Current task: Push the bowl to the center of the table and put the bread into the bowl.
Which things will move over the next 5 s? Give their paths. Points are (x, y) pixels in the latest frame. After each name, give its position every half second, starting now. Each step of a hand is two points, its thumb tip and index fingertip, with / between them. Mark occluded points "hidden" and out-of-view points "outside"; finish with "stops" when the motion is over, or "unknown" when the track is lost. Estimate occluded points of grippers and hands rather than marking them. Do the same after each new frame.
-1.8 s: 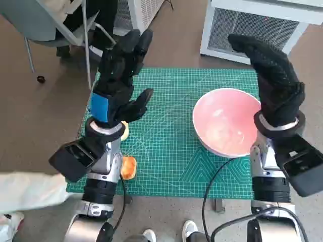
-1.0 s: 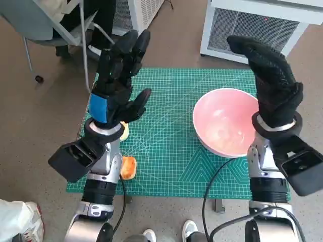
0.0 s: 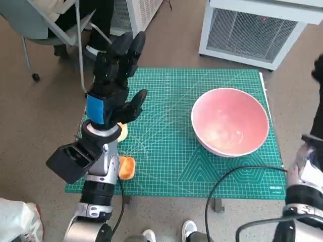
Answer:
pink bowl: (231, 123) (231, 123) (231, 123) (221, 121) (203, 119) (187, 118) (182, 117) stops
left robot hand: (145, 91)/(143, 33) (143, 92)/(140, 35) (137, 92)/(131, 36) (129, 98)/(120, 42) (120, 103)/(109, 49) (114, 107)/(100, 53) (113, 120)/(100, 68) (105, 141)/(107, 96) (104, 162)/(118, 122) (110, 176)/(128, 140) (111, 182)/(130, 152)
right robot hand: outside (322, 91)/(306, 83) (300, 98)/(278, 94) (280, 95)/(260, 93) (260, 86)/(240, 85) (245, 77)/(225, 77) (246, 68)/(225, 68) (265, 50)/(229, 39) (282, 58)/(224, 29) (284, 76)/(219, 39) (278, 80)/(214, 42)

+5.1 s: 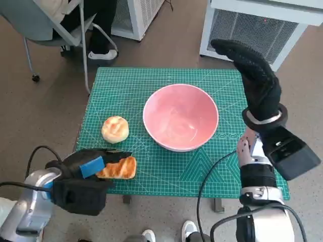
long ridged bread loaf: (115, 167) (115, 150) (115, 134) (116, 117) (152, 81) (185, 85) (183, 97) (176, 116) (175, 125) (179, 121) (177, 124)
left robot hand: (112, 184)/(130, 154) (113, 166)/(128, 138) (115, 149)/(126, 123) (117, 132)/(125, 107) (153, 99)/(165, 73) (184, 97)/(201, 75) (179, 108)/(201, 79) (161, 105)/(183, 66) (128, 100)/(145, 55) (107, 110)/(120, 70) (111, 125)/(124, 91)
right robot hand: (277, 81)/(212, 43) (278, 82)/(214, 44) (280, 82)/(217, 45) (282, 83)/(219, 46) (284, 86)/(221, 47) (288, 90)/(224, 48) (291, 92)/(227, 49) (292, 93)/(228, 50) (291, 93)/(227, 50) stops

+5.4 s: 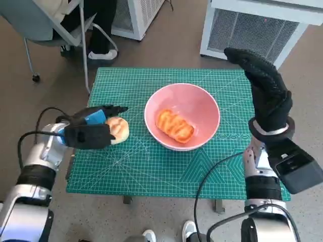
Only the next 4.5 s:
round bread bun: (116, 130) (116, 130) (116, 116) (117, 77) (160, 70) (175, 89) (189, 107) (197, 118) stops
left robot hand: (114, 137)/(127, 108) (115, 138)/(128, 113) (114, 125)/(127, 105) (115, 90)/(126, 64) (156, 85)/(170, 58) (167, 87)/(177, 49) (177, 90)/(184, 40) (176, 89)/(171, 29) (159, 86)/(142, 21) (151, 87)/(134, 21)
right robot hand: (289, 93)/(226, 51) (291, 92)/(227, 51) (290, 93)/(227, 51) (289, 93)/(227, 51) (287, 92)/(225, 51) (291, 91)/(227, 49) (295, 90)/(230, 48) (300, 85)/(232, 43) (302, 76)/(231, 33) (299, 72)/(228, 27)

